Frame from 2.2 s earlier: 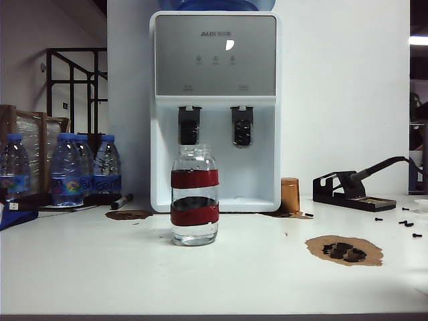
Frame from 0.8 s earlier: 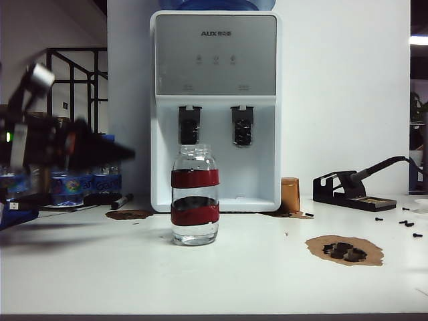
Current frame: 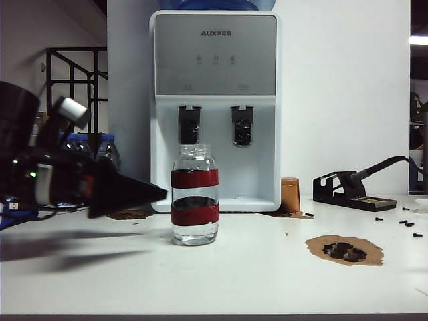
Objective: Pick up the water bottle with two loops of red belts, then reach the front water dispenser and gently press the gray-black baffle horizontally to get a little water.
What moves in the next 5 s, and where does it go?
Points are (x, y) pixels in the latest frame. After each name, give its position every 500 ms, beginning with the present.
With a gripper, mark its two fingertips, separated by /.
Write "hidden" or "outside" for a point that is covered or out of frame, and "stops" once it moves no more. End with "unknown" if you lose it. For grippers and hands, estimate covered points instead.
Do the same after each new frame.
clear bottle with two red bands: (195, 195) (196, 195) (200, 193) (199, 179) (194, 155) (191, 153) (189, 152) (184, 148) (180, 151) (197, 176) (218, 200)
robot's left gripper: (157, 190)/(166, 197) (183, 206)/(203, 219) (202, 207)/(226, 225) (181, 187)/(206, 199) (186, 166)/(211, 172) (179, 164)/(203, 169) (178, 164)/(203, 170) (178, 164)/(202, 170) (170, 163)/(195, 167) (212, 194)/(240, 199) (218, 222)/(249, 231)

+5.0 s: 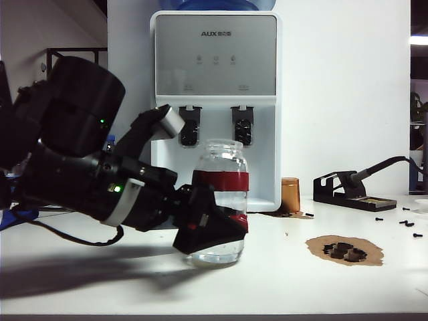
robot's left gripper: (217, 222)/(249, 232) (208, 231)/(249, 249) (190, 249)/(221, 269) (81, 150)/(85, 152) outside outside outside outside outside stops

